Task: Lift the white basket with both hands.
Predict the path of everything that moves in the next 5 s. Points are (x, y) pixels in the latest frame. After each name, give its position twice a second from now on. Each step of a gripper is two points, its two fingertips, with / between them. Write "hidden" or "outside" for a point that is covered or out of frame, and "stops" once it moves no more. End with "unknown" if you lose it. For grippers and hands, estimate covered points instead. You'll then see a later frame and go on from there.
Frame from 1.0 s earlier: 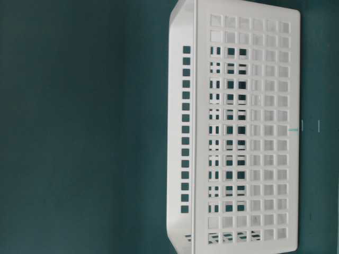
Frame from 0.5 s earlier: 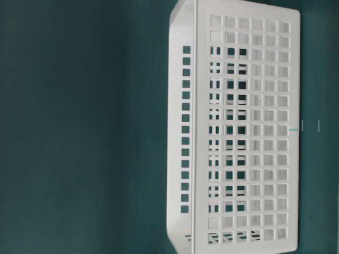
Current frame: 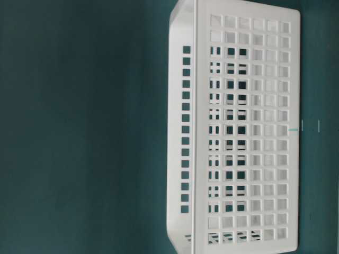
white plastic basket: (233, 128) (233, 128) (233, 128) (233, 128) (233, 128) (233, 128) (233, 126) (233, 125) (233, 126) (225, 128) (221, 126)
left gripper: outside outside outside outside (157, 232)/(154, 230) (204, 214)/(202, 212) (219, 220)/(217, 224) (225, 233)/(222, 244) (226, 237)/(224, 250) (216, 240)/(214, 252) (213, 247)/(211, 253)
right gripper: outside outside outside outside (180, 28)/(179, 26) (220, 35)/(219, 33) (231, 30)/(229, 24) (233, 20)/(231, 10) (234, 20)/(231, 9) (227, 23)/(225, 11) (221, 13)/(218, 2)

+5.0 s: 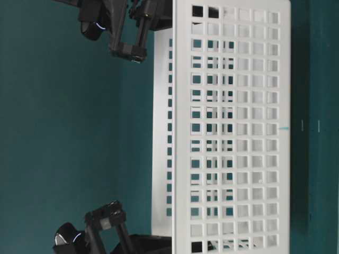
white plastic basket: (221, 126) (239, 126) (257, 127) (274, 129) (281, 131) (284, 130) (283, 133) (282, 135) (285, 129) stops
left gripper: (213, 248)/(211, 253) (231, 253)/(229, 253) (242, 253)/(239, 253) (257, 253)/(254, 253) (270, 253)/(267, 253) (272, 253)/(269, 253) (265, 252)/(262, 251) (246, 251)/(242, 247) (232, 252)/(229, 248) outside outside
right gripper: (220, 13)/(218, 2) (234, 1)/(231, 0) (249, 0)/(246, 0) (269, 0)/(266, 0) (277, 0)/(274, 0) (281, 1)/(278, 0) (283, 10)/(280, 7) (264, 24)/(262, 20) (224, 21)/(221, 18) (146, 18)/(156, 9) (42, 54)/(102, 25)

